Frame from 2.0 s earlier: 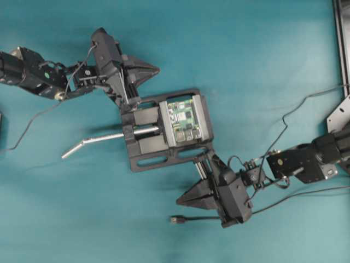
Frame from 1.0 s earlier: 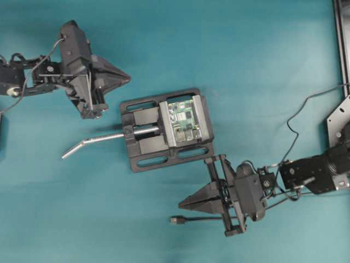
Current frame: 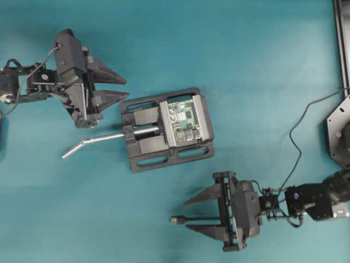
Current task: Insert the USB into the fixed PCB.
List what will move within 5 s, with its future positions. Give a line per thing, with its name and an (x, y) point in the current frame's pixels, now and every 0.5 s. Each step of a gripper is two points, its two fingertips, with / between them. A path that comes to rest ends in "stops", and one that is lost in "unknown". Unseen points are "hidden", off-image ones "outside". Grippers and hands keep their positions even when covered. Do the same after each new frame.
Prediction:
black USB cable plug: (178, 220) (178, 220) (178, 220) (178, 220) (178, 220) (178, 219) (179, 219) (179, 219) (178, 208) (187, 182) (197, 169)
robot's left gripper: (130, 74)/(134, 98) (97, 89)/(99, 115) (55, 92)/(55, 119) (33, 94)/(31, 122) (34, 97)/(33, 124) stops
robot's right gripper: (189, 230)/(186, 202) (189, 234)/(186, 207) (187, 236)/(184, 209) (185, 235)/(184, 208) (186, 230)/(185, 209) (187, 225)/(186, 211) (188, 220)/(188, 210) (187, 220)/(187, 210) (184, 215)/(185, 205) (192, 190)/(196, 181) (203, 170)/(211, 165)

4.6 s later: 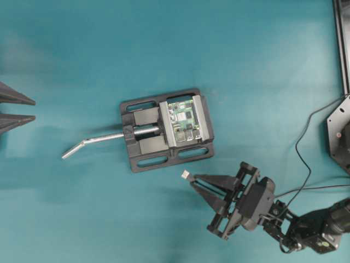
black USB cable plug: (189, 176) (199, 167) (210, 158) (207, 160) (204, 161) (203, 157) (202, 152) (201, 147) (200, 145) stops
robot's right gripper: (193, 184)/(198, 176) (206, 169)/(213, 164) (207, 163)/(216, 161) (202, 166)/(211, 164) (201, 167)/(210, 165) (200, 163)/(209, 162) (198, 158)/(207, 156) (197, 153)/(206, 151) (196, 150)/(205, 148) (196, 148)/(205, 147) (198, 146)/(207, 144)

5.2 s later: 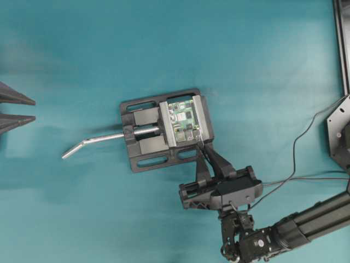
robot's right gripper: (197, 146)/(207, 144) (195, 144)/(204, 142) (195, 144)/(204, 142) (194, 142)/(203, 140) (194, 142)/(203, 140) (194, 142)/(203, 140) (197, 144)/(206, 143) (194, 148)/(206, 146) (191, 154)/(209, 150) (199, 148)/(218, 142) (218, 138)/(239, 127)

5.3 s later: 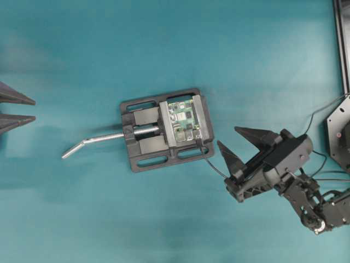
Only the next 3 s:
robot's right gripper: (217, 142)/(239, 125) (220, 143)/(237, 119) (240, 136)/(249, 109) (276, 120)/(279, 94) (296, 128)/(294, 100) (299, 138)/(296, 109) (304, 139)/(300, 109)

